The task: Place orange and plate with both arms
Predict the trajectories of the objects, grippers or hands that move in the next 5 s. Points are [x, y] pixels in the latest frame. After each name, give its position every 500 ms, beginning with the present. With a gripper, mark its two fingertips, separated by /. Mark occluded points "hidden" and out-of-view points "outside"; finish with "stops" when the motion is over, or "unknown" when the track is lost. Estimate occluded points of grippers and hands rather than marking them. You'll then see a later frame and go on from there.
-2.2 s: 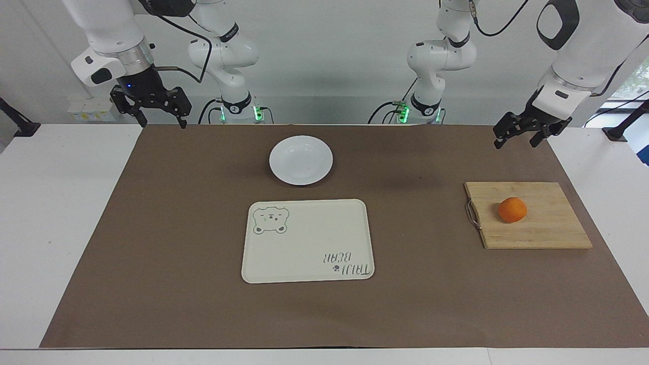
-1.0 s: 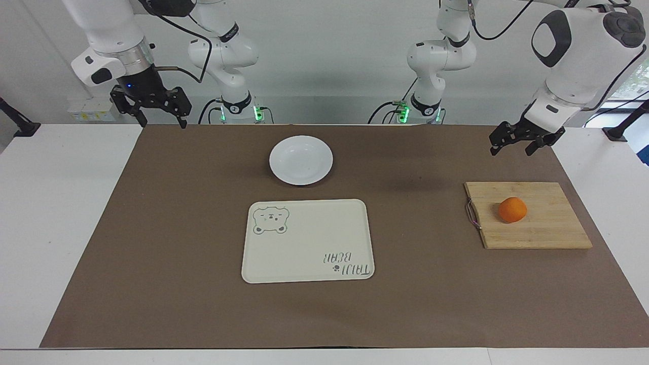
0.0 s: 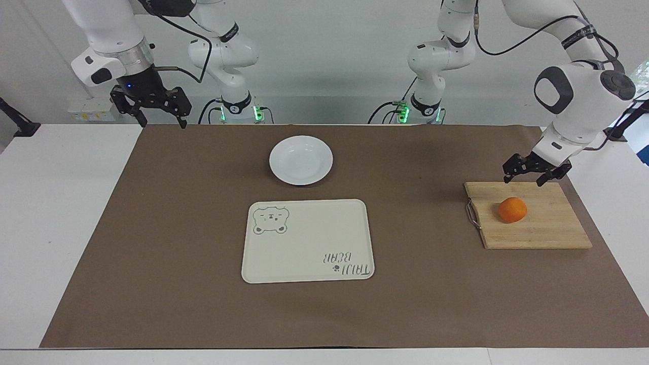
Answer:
orange: [512, 210] [512, 210] [512, 210] [514, 211] [520, 207] [524, 189] [516, 165] [485, 155] [423, 161] [357, 167] [313, 166]
robot's left gripper: [508, 181]/[539, 183] [506, 199]/[535, 203] [499, 207]/[528, 211] [501, 213]/[524, 216] [510, 206]/[533, 208] [504, 182]/[529, 180] [490, 156]/[516, 154] [437, 158]/[464, 159] [372, 166]/[396, 171] [324, 169]/[346, 172] [302, 169]/[322, 170]

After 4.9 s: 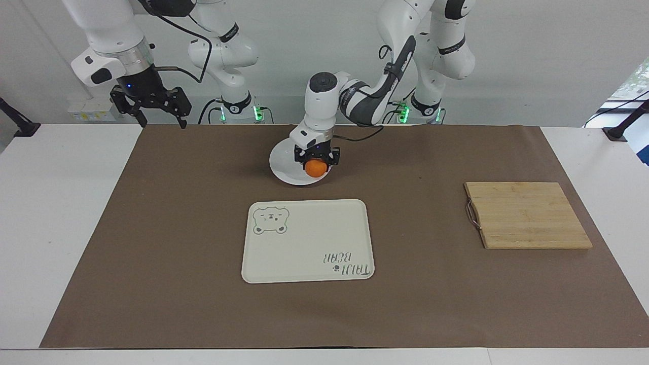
robot's left gripper: [305, 170]/[326, 172] [294, 165]/[316, 166] [295, 167]/[320, 167] [334, 174]/[363, 171] [397, 180]/[428, 179] [453, 175]/[486, 176] [497, 162]/[530, 162] [498, 150]/[530, 148] [500, 147]/[534, 144] stops
robot's right gripper: [145, 124]/[182, 125] [144, 125]/[181, 127] [144, 126]/[181, 128] [153, 130]/[188, 130] [196, 158]/[221, 150] [232, 165]/[249, 153] [257, 169]/[270, 156] [269, 170]/[279, 157] [273, 164]/[283, 151] [276, 161]/[286, 149] [284, 157]/[286, 155]

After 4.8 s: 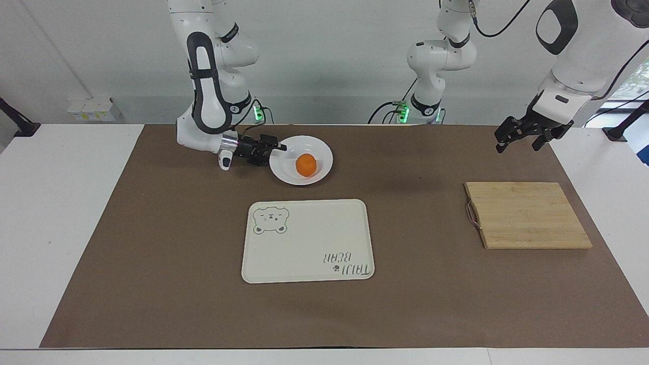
orange: [306, 165] [308, 165] [310, 149] [302, 142] [298, 164] [298, 198] [298, 210] [316, 216] [313, 217] stops
white plate: [301, 160] [303, 160] [307, 158] [308, 153] [309, 177] [310, 207] [310, 216] [315, 235] stops
robot's right gripper: [281, 159]/[287, 153] [285, 157]/[285, 157] [286, 158]/[287, 158] [285, 150]/[285, 149] [282, 168]/[283, 168] [285, 210]/[285, 210] [287, 225]/[288, 225] [289, 229]/[290, 229] [289, 229]/[290, 228] [278, 230]/[289, 226] [251, 230]/[272, 222]

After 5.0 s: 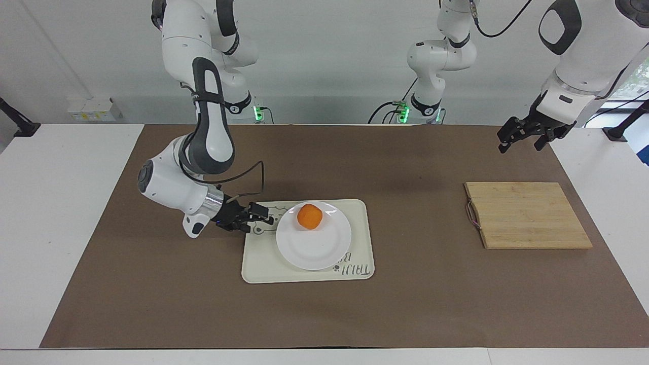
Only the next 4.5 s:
robot's right gripper: [248, 230]/[270, 222] [207, 215]/[237, 211] [173, 187]/[204, 187] [147, 157]/[181, 159] [136, 120]/[172, 121] [139, 116]/[176, 117] stops

